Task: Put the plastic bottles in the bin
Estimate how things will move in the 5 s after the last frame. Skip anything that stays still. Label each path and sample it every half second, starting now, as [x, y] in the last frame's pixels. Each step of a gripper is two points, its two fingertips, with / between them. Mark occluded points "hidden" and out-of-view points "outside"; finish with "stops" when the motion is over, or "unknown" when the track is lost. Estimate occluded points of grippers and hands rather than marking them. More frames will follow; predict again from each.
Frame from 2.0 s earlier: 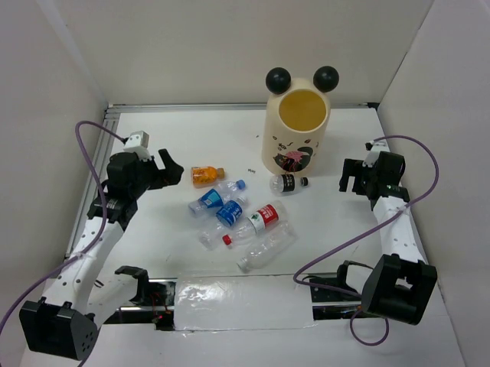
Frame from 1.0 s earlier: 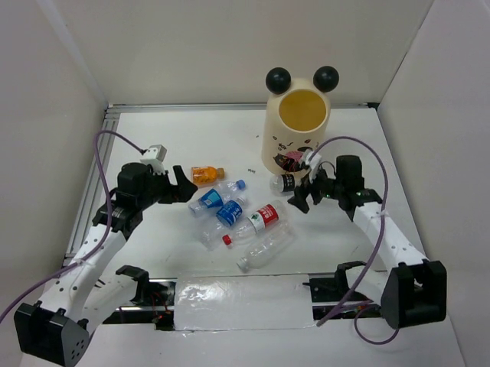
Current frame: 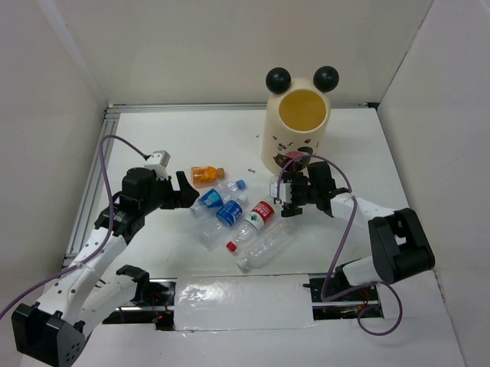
small black-label bottle: [288, 183] [288, 183] [287, 180] [275, 144] [293, 117] hidden hidden hidden hidden hidden hidden
small orange bottle: [207, 175] [207, 175] [207, 175] [207, 175] [207, 175] [207, 175] [207, 175] [207, 173] [207, 172] [208, 169] [221, 156]
robot's left gripper: [176, 193]/[198, 193] [176, 192]/[197, 192] [177, 192]/[199, 192] [184, 189]/[206, 187] [187, 184]/[207, 176] [186, 185]/[206, 172] [198, 182]/[211, 162] [200, 192]/[211, 172] [196, 180]/[204, 157] [194, 181]/[201, 159] [193, 175]/[200, 161]
robot's right gripper: [282, 205]/[282, 180] [281, 195]/[281, 174] [277, 191]/[276, 178] [265, 152]/[265, 135] [284, 123]/[286, 107] [297, 130]/[302, 103] [311, 126]/[317, 100] [323, 151]/[326, 142] [319, 167]/[325, 150] [320, 174]/[327, 152] [321, 174]/[327, 157]

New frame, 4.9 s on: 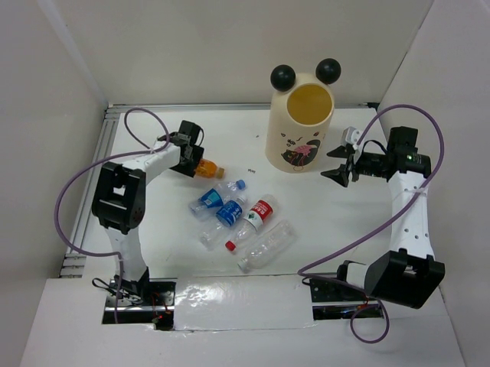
small orange bottle: [207, 169] [260, 121] [305, 81] [314, 85] [312, 91] hidden hidden hidden hidden hidden hidden
clear unlabelled bottle: [267, 246] [267, 246] [267, 246] [267, 246] [267, 246] [267, 246] [267, 246] [265, 245] [260, 241] [275, 188] [297, 115]
robot's left gripper: [194, 173]/[200, 158] [224, 137]/[238, 128] [297, 70]/[316, 79] [317, 89]/[336, 99] [299, 90]/[318, 98] [309, 84]/[339, 98] [187, 131]/[219, 134] [180, 212]/[206, 209] [182, 217]/[208, 214] [185, 211]/[212, 209] [184, 206]/[210, 204]
robot's right gripper: [321, 173]/[327, 155] [326, 172]/[328, 166] [326, 183]/[329, 177] [327, 182]/[329, 177] [324, 188]/[332, 172] [314, 201]/[317, 177] [279, 246]/[265, 224] [271, 256]/[259, 238] [270, 257]/[263, 245] [271, 199]/[270, 182] [300, 117]/[310, 102]

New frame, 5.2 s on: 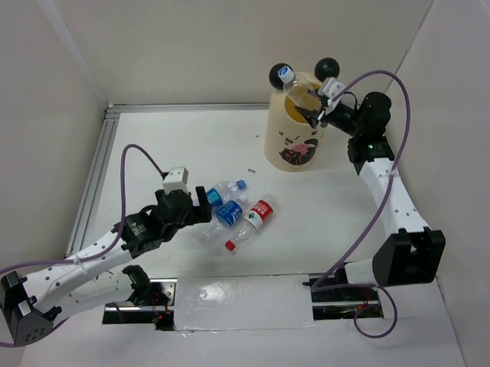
clear unlabelled bottle: [302, 92] [301, 85] [302, 106] hidden hidden hidden hidden hidden hidden hidden hidden
blue-label bottle with blue cap: [216, 197] [216, 197] [216, 197] [216, 197] [215, 197] [219, 189] [257, 141] [311, 96] [315, 79] hidden hidden
blue-label bottle with white cap: [223, 221] [223, 221] [223, 221] [223, 221] [223, 222] [223, 222] [217, 216] [214, 212] [217, 217] [217, 217] [215, 213]
robot's left gripper: [185, 207]/[211, 205] [184, 209]/[209, 207] [182, 211]/[208, 209] [192, 199]/[218, 201] [213, 177]/[232, 191] [217, 186]/[230, 197] [265, 117]/[282, 131] [316, 82]/[334, 97] [312, 62]/[334, 74] [300, 62]/[326, 75] [288, 104]/[314, 124]
robot's right gripper: [295, 106]/[305, 91] [290, 94]/[299, 80] [287, 100]/[301, 78] [299, 100]/[310, 70] [313, 158]/[316, 149] [312, 165]/[317, 151] [311, 199]/[318, 178] [315, 210]/[315, 210] [314, 212]/[314, 212] [313, 220]/[317, 205] [302, 231]/[298, 207]

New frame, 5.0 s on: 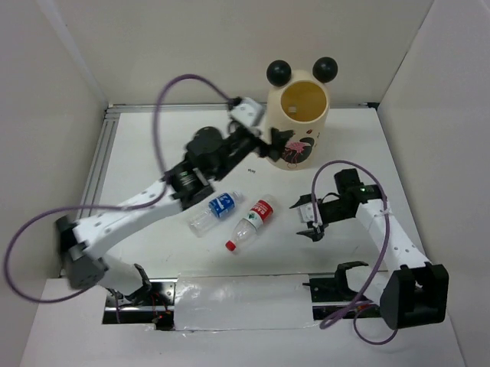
red-label bottle with red cap: [253, 222] [253, 222] [251, 222] [277, 168] [297, 107] [297, 94] [305, 106] [310, 113] stops
blue-label bottle with white cap: [215, 213] [217, 215] [217, 215] [217, 213] [217, 214] [219, 215] [225, 213] [229, 213] [240, 192] [273, 123] [306, 84]
robot's left gripper: [260, 111]/[287, 129] [168, 198]/[195, 197] [177, 197]/[202, 199] [213, 195]/[231, 207] [218, 198]/[235, 212] [221, 203]/[233, 213] [231, 200]/[243, 213] [229, 208]/[241, 224] [236, 196]/[248, 210] [277, 88]/[295, 105] [314, 72]/[335, 84]
robot's right gripper: [297, 232]/[290, 209] [257, 235]/[242, 218] [249, 235]/[243, 229] [262, 170]/[261, 155] [283, 100]/[288, 86] [277, 105]/[285, 78] [290, 108]/[298, 78] [322, 118]/[334, 88] [320, 141]/[329, 115] [320, 175]/[320, 175] [321, 189]/[321, 189]

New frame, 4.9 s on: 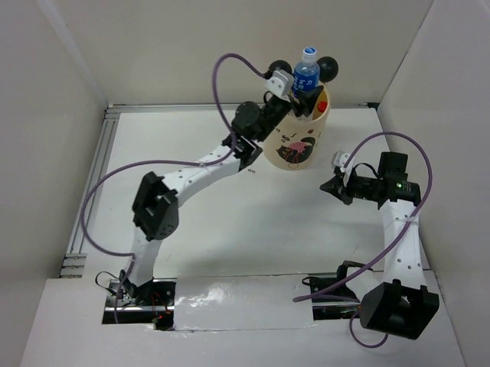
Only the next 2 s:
blue-label bottle with white cap: [305, 83] [309, 85] [310, 89] [298, 107] [301, 118]
robot's left gripper: [304, 72]/[323, 85] [312, 59]/[334, 70] [304, 79]/[323, 90] [316, 78]/[340, 97] [271, 82]/[304, 98]
robot's right gripper: [321, 187]/[321, 187] [322, 193]/[322, 193] [320, 199]/[320, 198] [315, 210]/[325, 188] [314, 206]/[327, 188]

